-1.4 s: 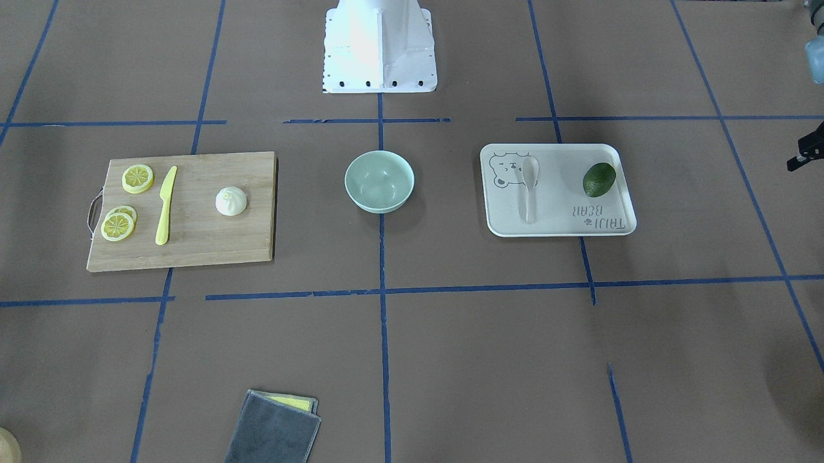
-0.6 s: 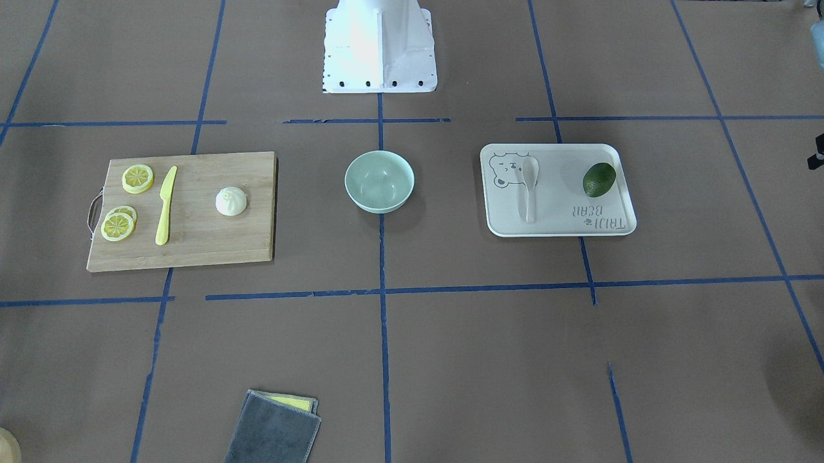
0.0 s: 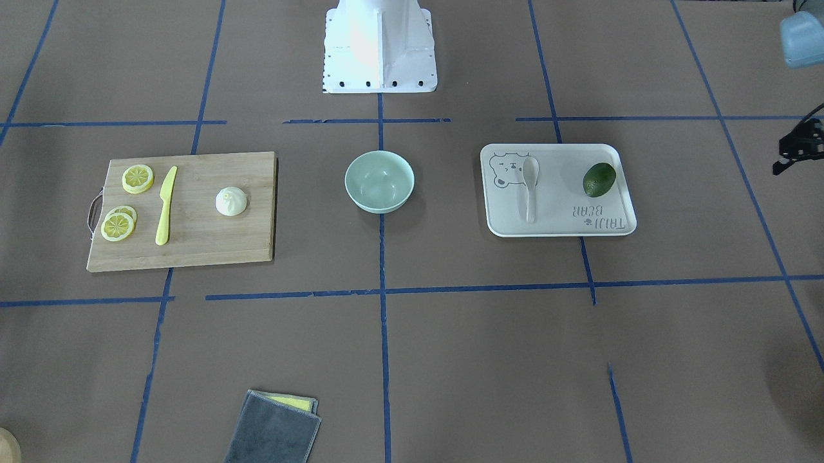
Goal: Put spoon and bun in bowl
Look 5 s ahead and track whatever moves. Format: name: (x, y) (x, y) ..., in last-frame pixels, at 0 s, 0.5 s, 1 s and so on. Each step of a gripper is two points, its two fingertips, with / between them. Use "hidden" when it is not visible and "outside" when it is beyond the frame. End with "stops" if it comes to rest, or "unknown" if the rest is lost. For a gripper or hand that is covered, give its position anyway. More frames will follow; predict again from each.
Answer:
white spoon: (530, 185) (530, 185) (530, 185) (531, 185) (532, 186) (492, 187) (442, 187) (393, 188) (387, 191) (382, 195) (381, 195)
robot's left gripper: outside/(780, 171) (678, 197)/(635, 174) (578, 204)/(537, 191) (555, 203)/(515, 195) (542, 203)/(521, 199) (516, 198)/(509, 196) (443, 194)/(435, 192) (394, 192)/(386, 190) (396, 197)/(377, 193) (450, 205)/(406, 193) (477, 204)/(433, 192)
robot's right gripper: outside outside outside outside outside outside outside (18, 204)/outside (76, 202)/(29, 215) (169, 198)/(128, 207) (248, 179)/(209, 185)

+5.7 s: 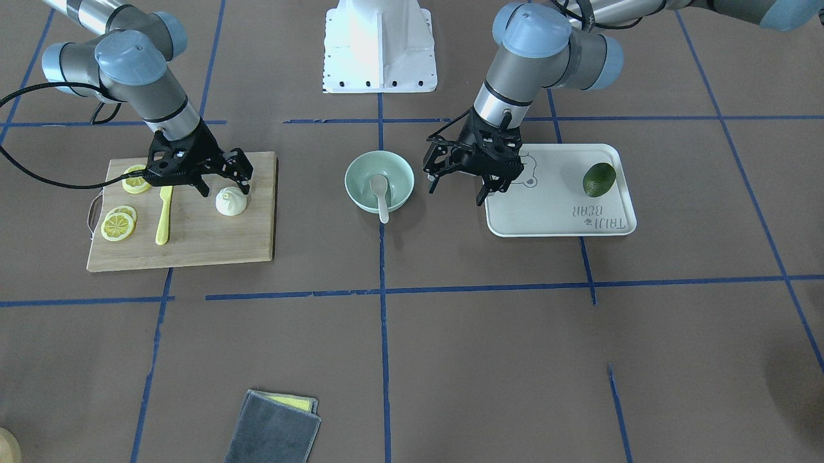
white round bun: (230, 201) (229, 203) (251, 196) (321, 171) (359, 169) (379, 181) stops
robot's left gripper: (476, 203)/(432, 191) (475, 202)/(431, 191) (478, 198)/(434, 187) (516, 192)/(470, 176) (542, 194)/(496, 176) (544, 195)/(497, 177) (589, 210)/(541, 193) (744, 228)/(687, 209) outside/(804, 197) outside/(807, 178) outside/(809, 176)
robot's right gripper: (246, 192)/(208, 195) (237, 199)/(219, 200) (242, 194)/(237, 194) (319, 169)/(315, 170) (375, 148)/(370, 149) (389, 145)/(370, 149) (328, 153)/(294, 157) (145, 187)/(91, 195) outside outside outside

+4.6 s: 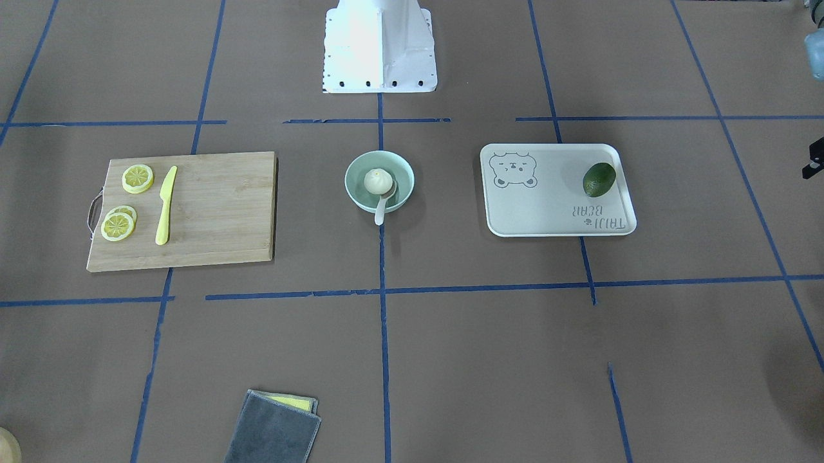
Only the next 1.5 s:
robot's left gripper: outside/(806, 175) outside/(816, 175) outside outside

